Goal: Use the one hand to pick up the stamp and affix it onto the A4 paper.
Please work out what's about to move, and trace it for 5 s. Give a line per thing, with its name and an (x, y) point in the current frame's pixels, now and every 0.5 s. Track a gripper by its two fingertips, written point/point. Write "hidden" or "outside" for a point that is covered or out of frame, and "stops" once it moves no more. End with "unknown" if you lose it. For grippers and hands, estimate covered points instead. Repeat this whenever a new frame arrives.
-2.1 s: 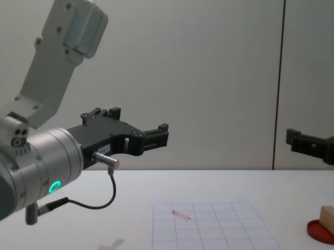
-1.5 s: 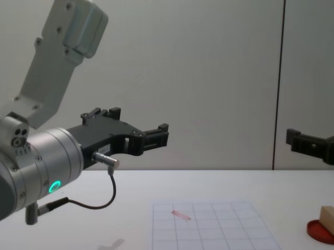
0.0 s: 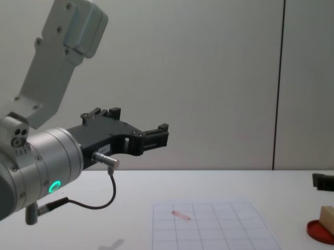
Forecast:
robot's right gripper: (312, 178)/outside (322, 186)/outside (320, 195)/outside (316, 205)/outside (311, 206)/outside (309, 210)/outside (312, 213)/outside (322, 215)/outside (329, 216)/outside (330, 215)/outside (333, 209)/outside

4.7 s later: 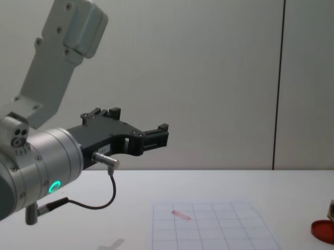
wooden stamp: (333, 215) (333, 217) (333, 220) (333, 222) (333, 218) (332, 186) (312, 175) (291, 164) (269, 157) (246, 165) (239, 176)
robot's right gripper: (332, 211)/outside (333, 211)/outside outside outside (331, 214)/outside (324, 182)/(333, 183) (313, 150)/(322, 150) (286, 143)/(295, 143) (261, 152)/(270, 151) (237, 162)/(244, 160) (229, 173)/(236, 171)

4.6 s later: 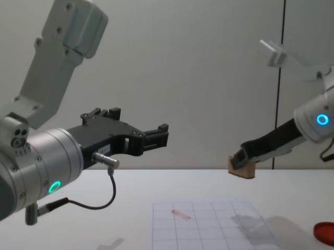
wooden stamp: (242, 167) (238, 178) (233, 182) (225, 175) (216, 180) (212, 192) (210, 204) (210, 209) (210, 211) (210, 213) (209, 216)
robot's right gripper: (234, 164)/(241, 162) (229, 175)/(236, 173) (225, 181)/(232, 179) (216, 171)/(223, 169) (207, 176)/(214, 174) (204, 190)/(211, 188) (202, 202)/(209, 201) (201, 207)/(208, 205) (202, 209)/(209, 208) (202, 212)/(209, 210) (202, 217)/(209, 215)

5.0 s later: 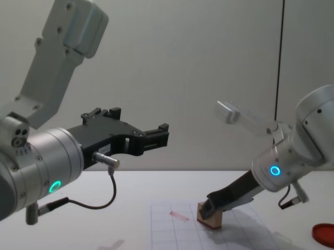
wooden stamp: (209, 216) (207, 219) (205, 209) (202, 170) (219, 154) (249, 157) (292, 161) (318, 175) (333, 183) hidden hidden
robot's right gripper: (202, 217)/(209, 215) (200, 222)/(207, 220) (198, 208)/(205, 207) (194, 170)/(201, 169) (211, 151)/(218, 151) (239, 154)/(246, 154) (283, 157)/(290, 157) (317, 166)/(325, 165) outside outside outside

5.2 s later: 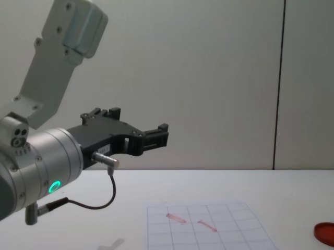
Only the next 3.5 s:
robot's right gripper: outside outside outside (331, 219)/outside (322, 221)/outside (314, 214)/outside (307, 183)/outside (301, 143)/outside

